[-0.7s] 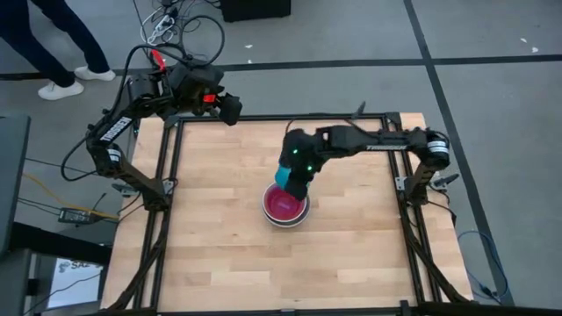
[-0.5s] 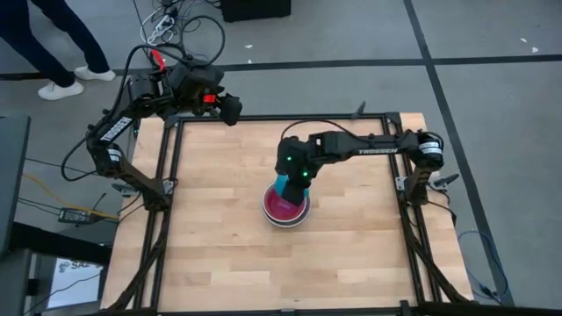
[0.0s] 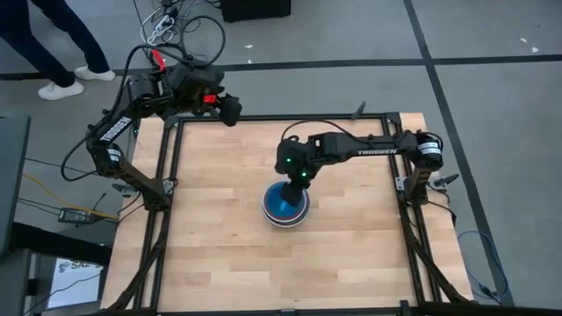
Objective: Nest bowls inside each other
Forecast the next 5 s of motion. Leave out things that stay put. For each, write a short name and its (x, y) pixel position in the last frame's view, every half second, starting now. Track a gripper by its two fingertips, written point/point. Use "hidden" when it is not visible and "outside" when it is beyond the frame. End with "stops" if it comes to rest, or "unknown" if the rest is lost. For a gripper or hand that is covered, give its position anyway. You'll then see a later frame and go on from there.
robot's left gripper: (224, 89)/(238, 99) (223, 91)/(236, 101) (232, 95)/(243, 106) (147, 49)/(143, 74) (136, 97)/(124, 126) (165, 129)/(154, 153) (188, 155)/(176, 174) (190, 173)/(178, 190) (194, 207)/(178, 220) (209, 207)/(196, 220) (208, 207)/(196, 220)
robot's right gripper: (284, 200)/(287, 196) (287, 160)/(290, 156) (345, 101)/(343, 94) (427, 97)/(422, 87) (439, 107)/(435, 98) (402, 134)/(398, 127) (398, 150)/(394, 143) (384, 161)/(379, 155) (367, 175)/(362, 170) (348, 184)/(346, 178) (348, 186)/(346, 181)

